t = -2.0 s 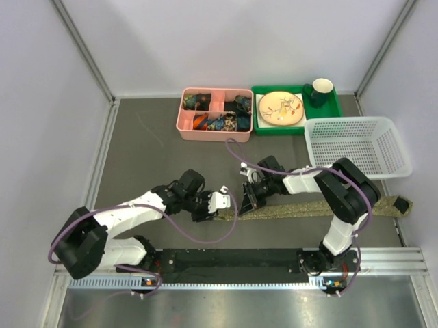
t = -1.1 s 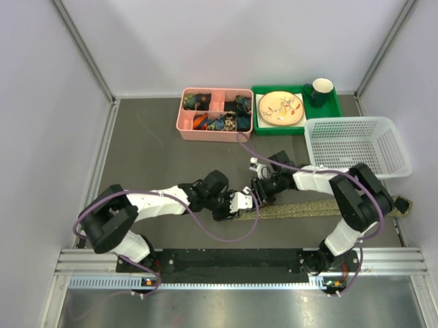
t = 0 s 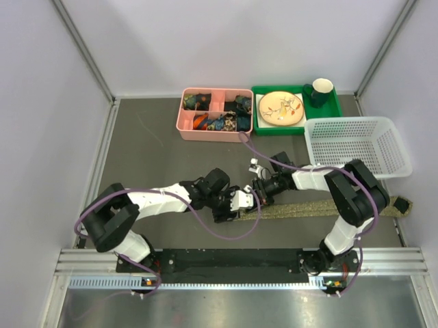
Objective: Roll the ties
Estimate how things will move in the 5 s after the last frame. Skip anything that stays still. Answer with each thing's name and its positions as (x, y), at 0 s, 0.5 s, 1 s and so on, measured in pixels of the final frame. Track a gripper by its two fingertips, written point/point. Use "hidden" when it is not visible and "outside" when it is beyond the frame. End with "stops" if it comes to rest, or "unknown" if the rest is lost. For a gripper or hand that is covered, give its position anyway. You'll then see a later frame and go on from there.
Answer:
robot's left gripper: (232, 205)/(232, 220) (232, 209)/(231, 217) (249, 204)/(249, 212) (248, 208)/(247, 215) (248, 208)/(247, 215) (248, 207)/(247, 215) (244, 201)/(243, 222) (250, 209)/(249, 219) (237, 209)/(235, 220) (227, 208)/(227, 221) (239, 205)/(240, 212)
robot's right gripper: (246, 211)/(246, 211) (251, 215)/(251, 215) (250, 215)/(250, 215) (251, 212)/(252, 213) (252, 206)/(256, 208) (251, 209)/(251, 209) (256, 212)/(256, 212) (256, 210)/(256, 210) (248, 210)/(248, 210) stops

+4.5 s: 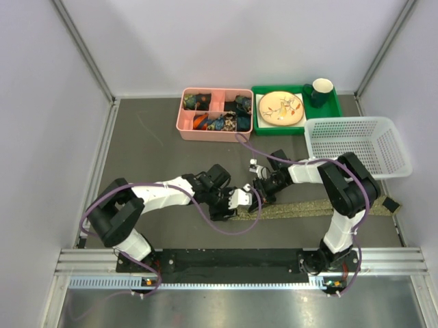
robot's left gripper: (228, 208)/(227, 221) (241, 205)/(241, 212) (247, 209)/(248, 217) (246, 211)/(246, 216) (246, 212)/(246, 216) (247, 212)/(246, 216) (247, 211)/(246, 217) (247, 211)/(247, 217) (246, 209)/(246, 220) (236, 209)/(236, 218) (251, 205)/(252, 213)
robot's right gripper: (249, 211)/(249, 211) (249, 211)/(249, 211) (249, 211)/(249, 211) (257, 202)/(261, 204) (252, 207)/(256, 210) (254, 211)/(254, 211) (254, 209)/(256, 210) (251, 210)/(254, 211) (256, 212)/(256, 212) stops

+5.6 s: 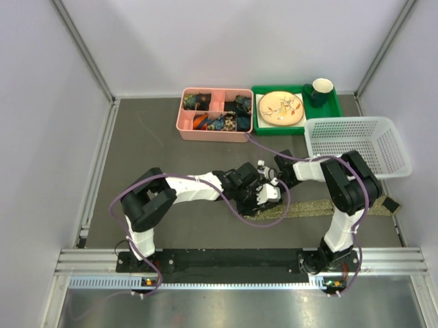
olive patterned tie: (323, 208) (323, 208) (323, 208) (323, 208) (323, 208) (323, 208) (321, 207) (313, 206) stops
robot's left gripper: (254, 211)/(254, 216) (253, 211)/(253, 215) (253, 211)/(253, 215) (252, 209)/(253, 220) (247, 204)/(248, 220) (259, 208)/(259, 216) (254, 209)/(254, 213) (245, 205)/(245, 209) stops
robot's right gripper: (255, 212)/(255, 212) (260, 202)/(264, 205) (256, 207)/(259, 209) (259, 210)/(259, 210) (261, 211)/(261, 211) (261, 210)/(261, 210) (269, 193)/(271, 194) (278, 193)/(282, 189) (294, 214)/(294, 196) (295, 210)/(294, 202) (298, 211)/(297, 194)

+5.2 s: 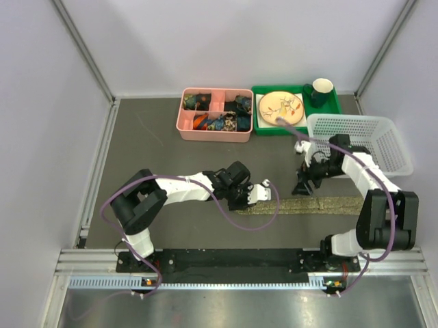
robot's left gripper: (245, 205)/(245, 209) (244, 205)/(245, 209) (244, 205)/(244, 209) (241, 204)/(241, 211) (231, 205)/(233, 218) (232, 204)/(235, 218) (234, 205)/(235, 209) (246, 202)/(247, 210) stops
robot's right gripper: (292, 193)/(297, 182) (264, 195)/(266, 197) (249, 203)/(251, 205) (246, 206)/(246, 206) (246, 207)/(246, 207) (247, 207)/(247, 207) (245, 207)/(245, 207) (243, 206)/(243, 206) (244, 207)/(244, 207) (244, 206)/(244, 206) (250, 206)/(252, 207)

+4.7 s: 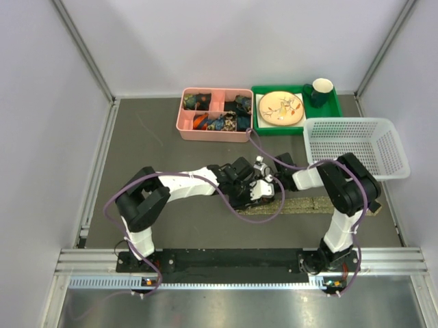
robot's left gripper: (245, 204)/(245, 210) (244, 205)/(244, 211) (244, 205)/(244, 211) (243, 200)/(243, 212) (232, 187)/(237, 205) (235, 197)/(238, 215) (240, 202)/(241, 217) (241, 203)/(242, 210) (237, 204)/(237, 210) (233, 200)/(234, 214) (241, 203)/(241, 214)

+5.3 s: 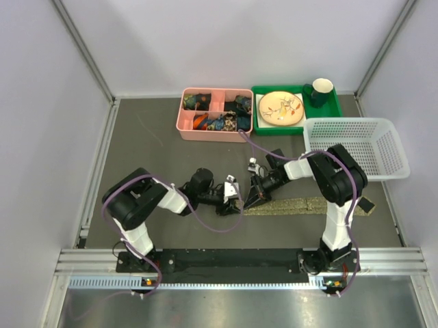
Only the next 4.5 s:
robot's left gripper: (242, 203)/(242, 212) (242, 204)/(243, 212) (242, 204)/(242, 211) (242, 204)/(242, 211) (242, 204)/(242, 211) (232, 196)/(235, 213) (250, 203)/(251, 217) (249, 203)/(250, 216) (249, 204)/(248, 212) (243, 203)/(243, 211)
robot's right gripper: (244, 209)/(244, 209) (245, 208)/(245, 208) (254, 205)/(256, 206) (249, 202)/(252, 205) (246, 206)/(246, 206) (250, 209)/(250, 209) (251, 208)/(251, 208) (251, 208)/(251, 208) (251, 207)/(252, 208) (260, 199)/(263, 202)

